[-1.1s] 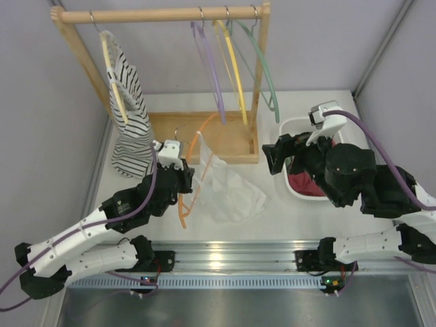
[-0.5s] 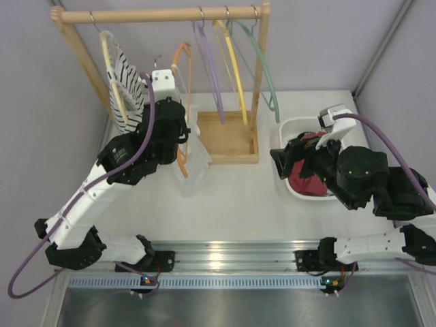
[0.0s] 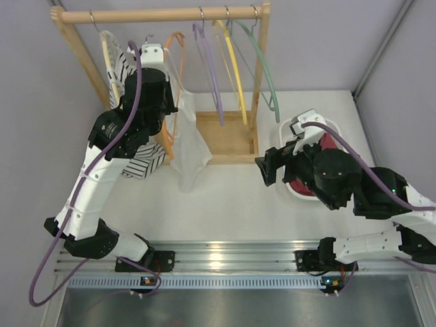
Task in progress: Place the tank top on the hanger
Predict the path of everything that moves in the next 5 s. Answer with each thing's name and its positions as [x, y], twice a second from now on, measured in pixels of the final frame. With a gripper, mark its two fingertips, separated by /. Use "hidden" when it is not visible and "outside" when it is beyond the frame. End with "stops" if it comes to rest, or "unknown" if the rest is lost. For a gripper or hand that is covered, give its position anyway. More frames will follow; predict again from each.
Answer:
orange hanger: [171, 92] [159, 79] [146, 73] [145, 70] [144, 65] [141, 61] [141, 63] [138, 70] [145, 71] stops
white tank top: [187, 140] [177, 126] [169, 123] [167, 121] [166, 120] [164, 118] [163, 118] [163, 121] [164, 121] [162, 119] [159, 116]
robot's left gripper: [163, 93]/[166, 93] [150, 82]/[153, 81] [136, 77]/[139, 77] [138, 74]/[141, 74] [138, 67]/[141, 67] [133, 64]/[136, 64] [136, 65]/[139, 64] [127, 62]/[139, 61] [118, 61]/[137, 59] [178, 108]/[193, 111] [201, 179]/[212, 182]
robot's right gripper: [257, 158]/[286, 143] [228, 183]/[251, 164] [222, 189]/[242, 168] [221, 189]/[241, 168] [221, 188]/[240, 168] [221, 188]/[240, 168] [220, 188]/[240, 169] [221, 190]/[241, 170] [230, 186]/[252, 169] [258, 180]/[284, 170] [265, 193]/[290, 187]

